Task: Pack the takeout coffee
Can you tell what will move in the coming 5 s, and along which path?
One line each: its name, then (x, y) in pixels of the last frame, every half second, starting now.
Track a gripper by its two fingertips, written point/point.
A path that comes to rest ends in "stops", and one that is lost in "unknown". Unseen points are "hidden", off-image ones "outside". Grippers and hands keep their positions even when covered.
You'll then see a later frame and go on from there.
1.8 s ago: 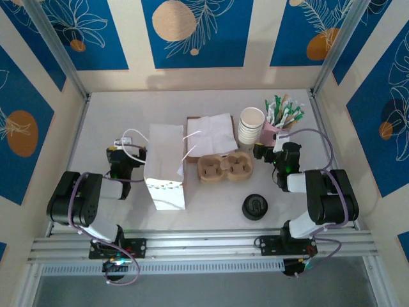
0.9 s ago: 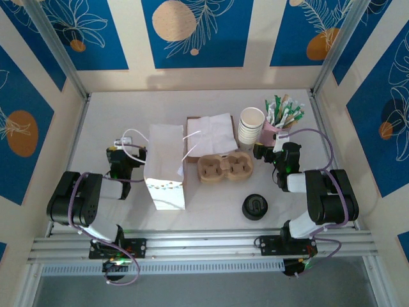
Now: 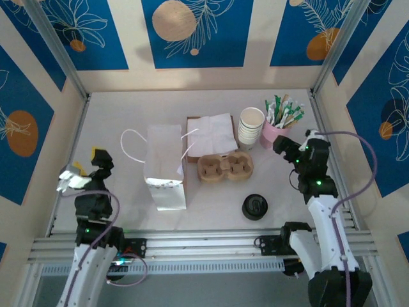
paper coffee cup: (251, 122) (251, 122) (251, 122) (251, 122) (251, 122) (251, 122) (249, 120) (243, 129) (238, 137) (225, 174) (214, 197)
robot's left gripper: (78, 161)/(95, 146) (95, 136)/(119, 129) (102, 149)/(127, 145) (104, 147)/(128, 143) (106, 147)/(129, 143) (105, 147)/(129, 143) (106, 147)/(129, 143) (109, 146)/(132, 141) (112, 138)/(135, 136) (119, 143)/(140, 140) (122, 144)/(143, 139)
robot's right gripper: (280, 139)/(301, 149) (285, 130)/(298, 139) (261, 122)/(272, 129) (258, 114)/(267, 121) (257, 117)/(265, 122) (258, 118)/(264, 121) (261, 118)/(262, 119) (265, 110)/(266, 110) (257, 114)/(258, 114) (237, 175)/(237, 175) (223, 190)/(224, 189)

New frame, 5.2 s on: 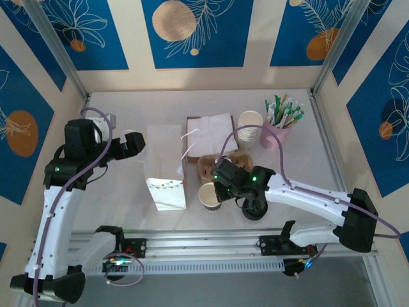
robot's left gripper: (120, 144)/(142, 138) (117, 140)/(139, 135) (116, 140)/(138, 135) (120, 137)/(142, 131) (125, 141)/(141, 136) (119, 142)/(132, 139) (109, 140)/(125, 135) (92, 139)/(112, 129) (95, 146)/(107, 130) (113, 153)/(122, 141) (121, 149)/(127, 138)
robot's right gripper: (221, 189)/(221, 188) (222, 189)/(226, 187) (216, 186)/(235, 180) (227, 170)/(252, 164) (247, 169)/(273, 166) (248, 190)/(273, 190) (246, 198)/(271, 200) (246, 200)/(270, 204) (245, 202)/(266, 206) stops

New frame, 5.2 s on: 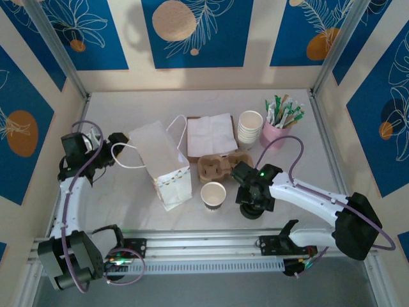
black cup lid: (252, 204) (254, 202) (242, 196) (218, 191) (213, 193) stops
robot's right gripper: (244, 201)/(264, 205) (247, 199)/(266, 203) (235, 189)/(253, 188) (210, 194)/(227, 187) (206, 196)/(222, 187) (206, 196)/(223, 186) (207, 198)/(223, 188) (207, 197)/(223, 187) (207, 194)/(223, 186) stops

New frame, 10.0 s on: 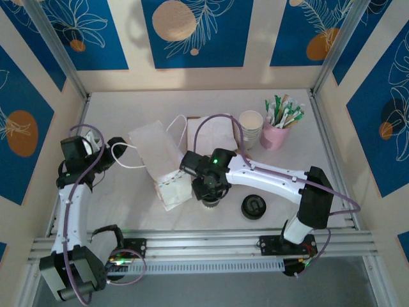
paper coffee cup: (211, 195) (212, 195) (213, 195) (213, 195) (212, 195) (215, 196) (245, 180) (268, 168) (272, 167) stops
black cup lid: (211, 191) (212, 192) (213, 192) (213, 192) (212, 191) (215, 192) (247, 175) (271, 163) stops
robot's right gripper: (203, 192)/(220, 185) (205, 193)/(222, 186) (206, 193)/(223, 187) (206, 194)/(222, 190) (206, 194)/(222, 190) (209, 193)/(225, 189) (239, 177)/(256, 176) (270, 159)/(286, 163) (268, 162)/(284, 167) (262, 154)/(286, 159) (221, 163)/(242, 155)

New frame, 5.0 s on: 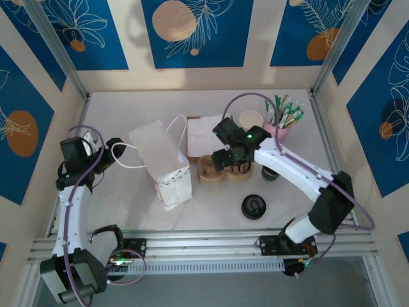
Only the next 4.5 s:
robot's right gripper: (221, 163)/(241, 156) (216, 165)/(233, 161) (217, 169)/(233, 165) (219, 170)/(232, 167) (219, 165)/(232, 162) stops

